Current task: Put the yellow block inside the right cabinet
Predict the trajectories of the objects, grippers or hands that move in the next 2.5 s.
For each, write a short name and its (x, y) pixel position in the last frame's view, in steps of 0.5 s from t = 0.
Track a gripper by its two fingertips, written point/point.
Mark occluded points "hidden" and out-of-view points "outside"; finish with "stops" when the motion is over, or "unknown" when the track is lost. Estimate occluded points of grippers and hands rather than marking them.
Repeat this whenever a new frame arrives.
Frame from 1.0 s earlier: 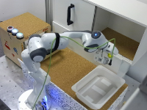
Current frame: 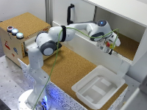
yellow block: (112, 46) (114, 47) (116, 47) (117, 48) stops
robot gripper: (110, 45)/(114, 47) (111, 45)/(117, 48) (112, 45)/(119, 49) (112, 45)/(120, 49) (107, 44)/(114, 48) (102, 43)/(110, 47)

